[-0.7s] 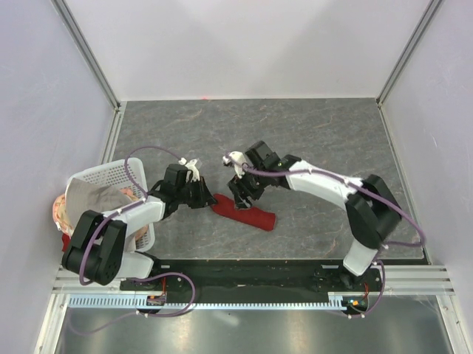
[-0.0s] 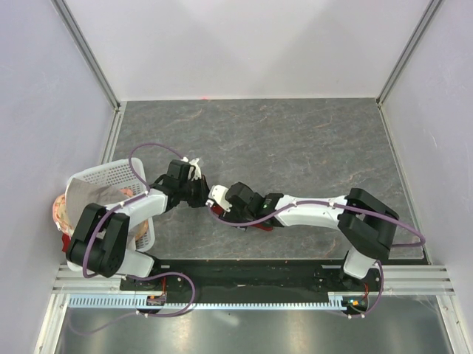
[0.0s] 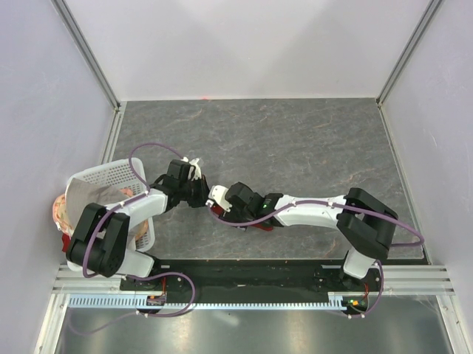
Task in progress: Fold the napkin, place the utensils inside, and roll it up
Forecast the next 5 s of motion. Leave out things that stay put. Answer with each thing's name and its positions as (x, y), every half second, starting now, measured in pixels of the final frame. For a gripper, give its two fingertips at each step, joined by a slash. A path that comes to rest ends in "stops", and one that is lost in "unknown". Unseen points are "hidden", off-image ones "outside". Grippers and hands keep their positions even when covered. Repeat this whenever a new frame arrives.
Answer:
rolled red napkin: (242, 216) (242, 213) (242, 212) (242, 217) (242, 215) (242, 214) (244, 211) (246, 207) (248, 203) (246, 205) (245, 207)
robot's left gripper: (216, 203)/(217, 203) (213, 202)/(222, 201) (204, 200)/(217, 199) (207, 199)/(217, 199) (215, 203)/(215, 203) (218, 199)/(218, 199) (220, 201)/(220, 201) (214, 200)/(224, 198) (210, 199)/(222, 197) (211, 196)/(223, 195) (213, 195)/(223, 194)
robot's right gripper: (236, 219)/(243, 202) (238, 216)/(241, 210) (236, 217)/(238, 214) (236, 221)/(238, 221) (236, 219)/(239, 218) (233, 214)/(240, 199) (237, 221)/(244, 203) (241, 210)/(245, 204) (239, 206)/(243, 202) (237, 209)/(241, 205) (237, 210)/(241, 207)

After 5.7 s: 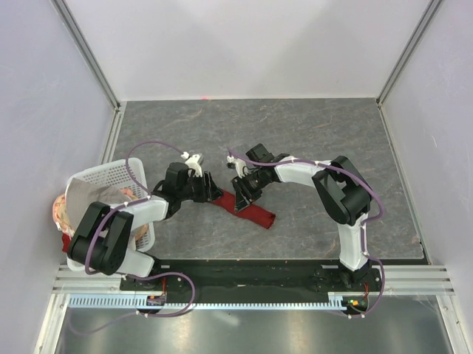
rolled red napkin: (243, 209) (243, 206) (243, 206) (243, 206) (245, 203) (257, 194) (271, 185) stops
robot's left gripper: (214, 193)/(223, 193) (223, 189)/(223, 189) (224, 190)/(224, 190) (224, 191)/(224, 191) (222, 188)/(228, 187) (203, 169)/(221, 166) (201, 160)/(219, 158) (188, 161)/(209, 162) (185, 166)/(206, 167) (183, 165)/(204, 166) (171, 160)/(193, 161)
robot's right gripper: (236, 211)/(240, 208) (234, 216)/(244, 203) (236, 212)/(246, 195) (233, 216)/(243, 199) (239, 207)/(246, 199) (252, 194)/(260, 190) (262, 187)/(278, 182) (266, 168)/(275, 165) (266, 183)/(270, 181) (261, 184)/(271, 180) (277, 164)/(297, 160)

